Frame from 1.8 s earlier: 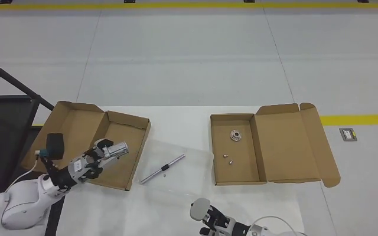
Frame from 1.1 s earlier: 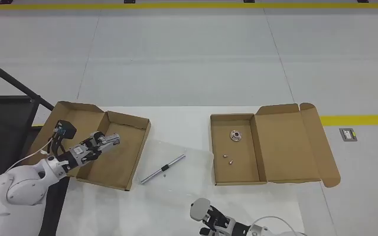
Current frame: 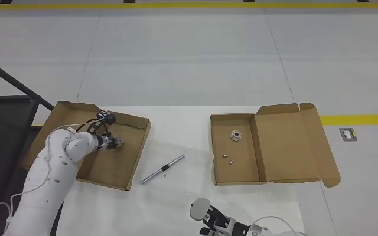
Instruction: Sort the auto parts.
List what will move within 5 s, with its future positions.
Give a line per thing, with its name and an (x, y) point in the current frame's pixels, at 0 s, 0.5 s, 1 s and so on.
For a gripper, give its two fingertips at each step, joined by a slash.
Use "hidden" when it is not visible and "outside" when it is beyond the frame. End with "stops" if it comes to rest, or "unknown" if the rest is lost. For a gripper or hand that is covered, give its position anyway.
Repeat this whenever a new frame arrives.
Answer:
robot's left gripper: (110, 138)/(121, 143) (107, 139)/(119, 145) (105, 137)/(124, 146) (103, 122)/(129, 137) (129, 135)/(149, 165) (147, 144)/(161, 176) (156, 147)/(168, 180) (163, 155)/(169, 175) (162, 159)/(168, 174) stops
robot's right gripper: (202, 234)/(192, 204) (202, 234)/(192, 204) (202, 234)/(192, 204) (202, 234)/(192, 204) (202, 234)/(192, 204) (202, 234)/(192, 204) (204, 218)/(206, 188) stops

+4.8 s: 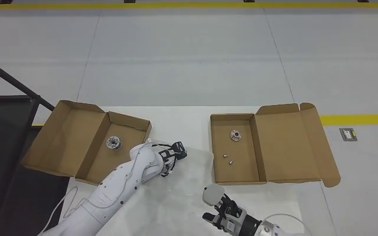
metal rod with black band: (163, 169) hidden hidden (165, 146) (155, 133) (128, 136) (115, 152) (119, 152) (123, 154) (127, 155) (130, 157)
robot's left gripper: (162, 160)/(168, 173) (164, 162)/(168, 171) (167, 161)/(168, 162) (168, 150)/(169, 152) (157, 130)/(158, 132) (129, 133)/(130, 135) (114, 150)/(116, 151) (119, 149)/(121, 149) (125, 149)/(126, 150) (128, 152)/(130, 153) (126, 149)/(133, 152)

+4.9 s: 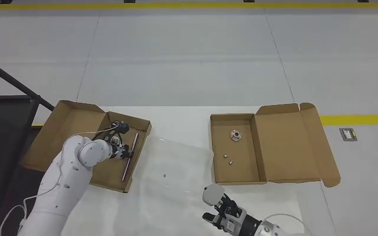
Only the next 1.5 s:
robot's left gripper: (126, 150)/(133, 153) (125, 144)/(135, 150) (111, 142)/(136, 158) (92, 139)/(122, 151)

